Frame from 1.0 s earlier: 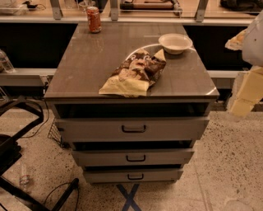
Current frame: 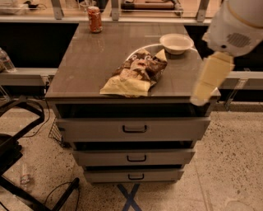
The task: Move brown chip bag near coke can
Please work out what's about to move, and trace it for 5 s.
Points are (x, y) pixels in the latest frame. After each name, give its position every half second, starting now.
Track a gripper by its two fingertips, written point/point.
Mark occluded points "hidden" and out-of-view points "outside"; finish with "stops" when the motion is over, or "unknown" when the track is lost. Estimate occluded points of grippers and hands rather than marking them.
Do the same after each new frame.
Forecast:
brown chip bag: (134, 74) (134, 74) (134, 74) (134, 74) (134, 74) (133, 75) (132, 74) (131, 73) (130, 71) (123, 49) (119, 25)
robot gripper with yellow fingers: (198, 102)/(203, 78) (165, 89)/(172, 68) (148, 84)/(158, 65) (133, 86)/(143, 67) (120, 84)/(133, 66) (116, 87)/(130, 70) (115, 86)/(127, 72) (115, 84)/(125, 72) (116, 81)/(123, 73) (111, 55)/(118, 48) (107, 30)/(115, 25)

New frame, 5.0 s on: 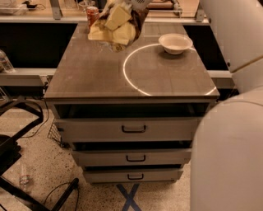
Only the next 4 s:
brown chip bag: (119, 25) (119, 19) (123, 15) (128, 12) (129, 8) (126, 13) (120, 22) (118, 28) (117, 29)
robot gripper with yellow fingers: (107, 30)/(115, 25) (107, 23)/(115, 18) (112, 18)/(119, 13) (117, 13)/(123, 9) (120, 8)/(125, 5) (116, 13)/(121, 10) (110, 22)/(115, 19) (106, 28)/(111, 24) (105, 30)/(110, 25)

